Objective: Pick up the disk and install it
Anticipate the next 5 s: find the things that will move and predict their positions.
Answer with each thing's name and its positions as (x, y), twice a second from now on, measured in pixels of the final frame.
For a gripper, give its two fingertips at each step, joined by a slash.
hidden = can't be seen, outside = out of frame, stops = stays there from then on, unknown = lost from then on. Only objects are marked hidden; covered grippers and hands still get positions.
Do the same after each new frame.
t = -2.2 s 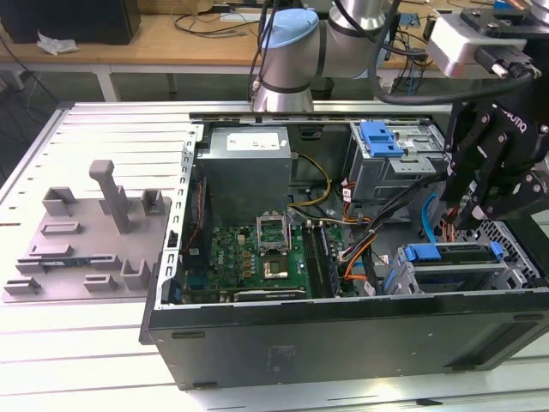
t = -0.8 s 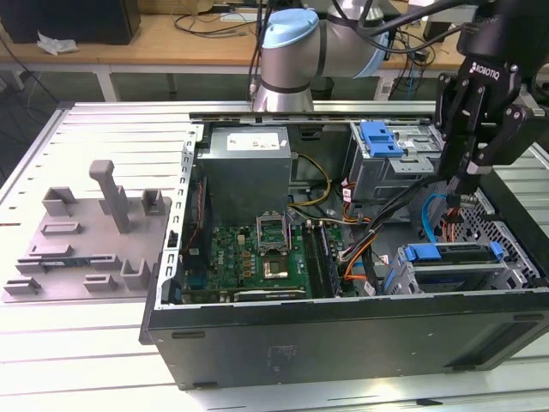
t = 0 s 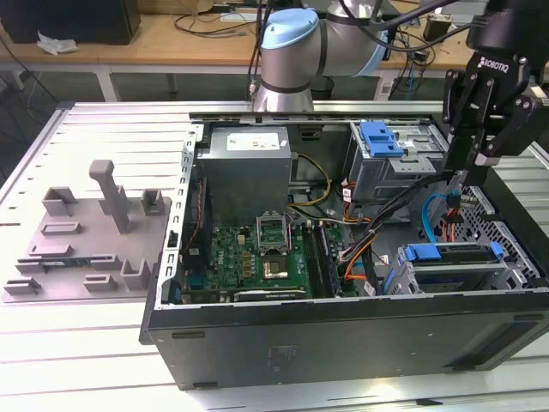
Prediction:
gripper: (456, 168)/(473, 182) (463, 167)/(480, 181) (463, 168)/(479, 182) (463, 169)/(476, 183) (470, 170)/(483, 183) (467, 158)/(480, 169) (473, 158)/(486, 169) (471, 161)/(481, 171) (473, 162)/(482, 173) (473, 167)/(482, 177) (469, 171)/(479, 181)

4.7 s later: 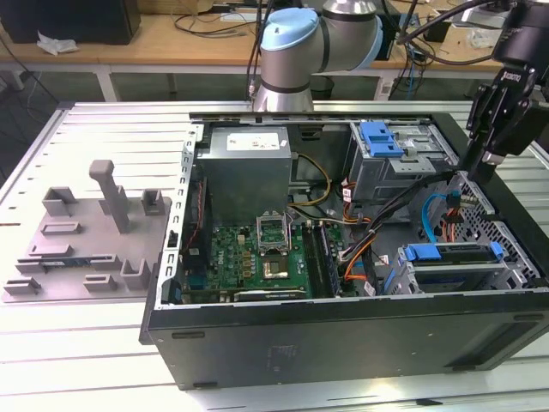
gripper: (470, 170)/(479, 180) (469, 171)/(479, 181) (471, 172)/(481, 182) (471, 174)/(481, 184) (471, 177)/(480, 188) (469, 180)/(478, 191) (469, 182)/(477, 193) (469, 184)/(475, 193) stops

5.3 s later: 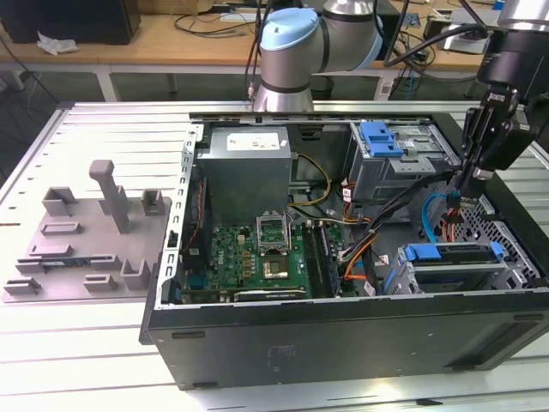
gripper: (467, 190)/(472, 195) (467, 192)/(472, 197) (467, 195)/(472, 200) (465, 195)/(470, 200) (465, 196)/(470, 201) (467, 198)/(468, 200) stops

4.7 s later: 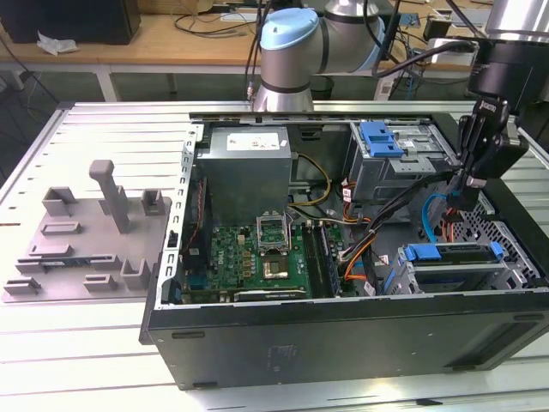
gripper: (465, 200)/(466, 202) (465, 202)/(467, 204) (466, 205)/(467, 207) (469, 208)/(470, 211) (469, 210)/(471, 213) (467, 212)/(468, 215) (467, 215)/(469, 218) (468, 217)/(469, 220) (470, 220)/(472, 223) stops

